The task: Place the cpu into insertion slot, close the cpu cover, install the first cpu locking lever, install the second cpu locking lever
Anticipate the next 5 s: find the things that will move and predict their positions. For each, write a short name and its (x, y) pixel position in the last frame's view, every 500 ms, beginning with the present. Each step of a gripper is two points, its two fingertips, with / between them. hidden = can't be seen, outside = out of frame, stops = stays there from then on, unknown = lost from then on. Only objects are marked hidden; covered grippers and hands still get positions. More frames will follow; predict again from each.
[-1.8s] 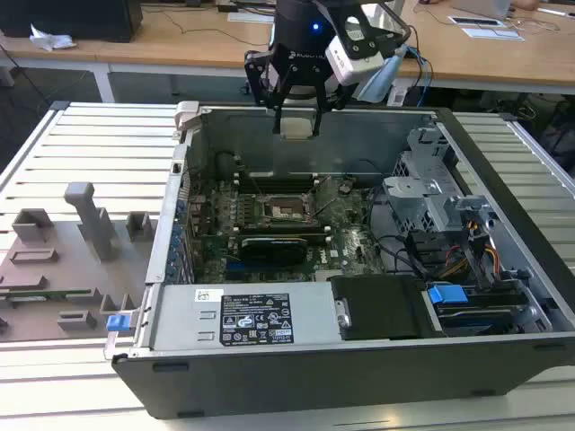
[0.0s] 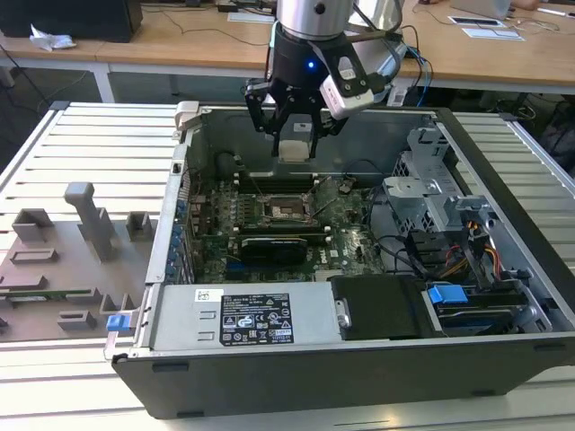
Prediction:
square silver CPU: (294, 151) (293, 156) (293, 160) (292, 165) (293, 171) (294, 177) (295, 183) (294, 187) stops
gripper: (308, 157)/(278, 155) (308, 163)/(278, 162) (306, 165)/(277, 164) (306, 169)/(277, 168) (307, 175)/(279, 174) (308, 181)/(280, 180) (308, 186)/(281, 185) (307, 190)/(280, 190) stops

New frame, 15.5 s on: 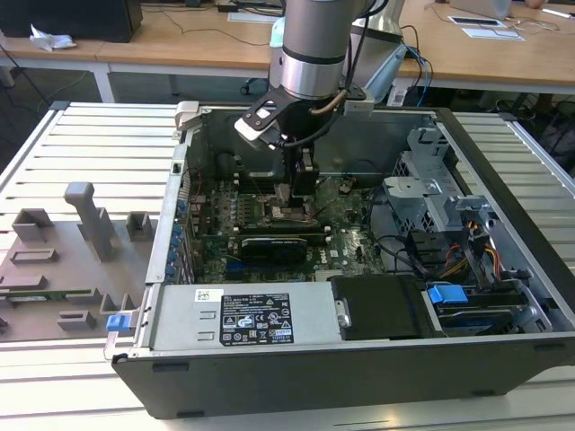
square silver CPU: (289, 193) (289, 193) (289, 193) (289, 194) (289, 197) (288, 199) (288, 201) stops

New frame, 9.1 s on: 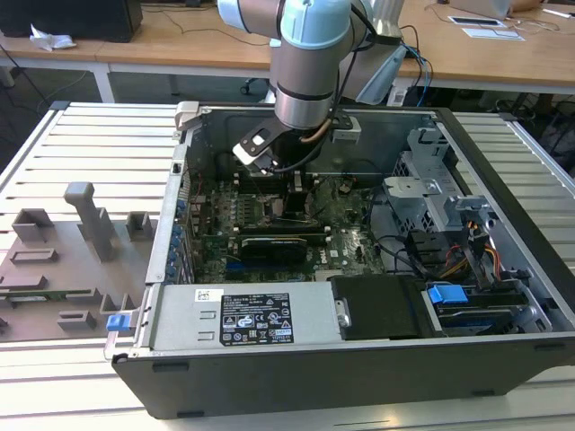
gripper: (288, 219)/(286, 201) (288, 219)/(286, 201) (288, 220)/(286, 202) (288, 220)/(286, 202) (288, 220)/(286, 202) (289, 221)/(286, 201) (289, 217)/(286, 196) (289, 208)/(287, 195) (289, 192)/(289, 192) (290, 184)/(290, 184) (290, 177)/(290, 177)

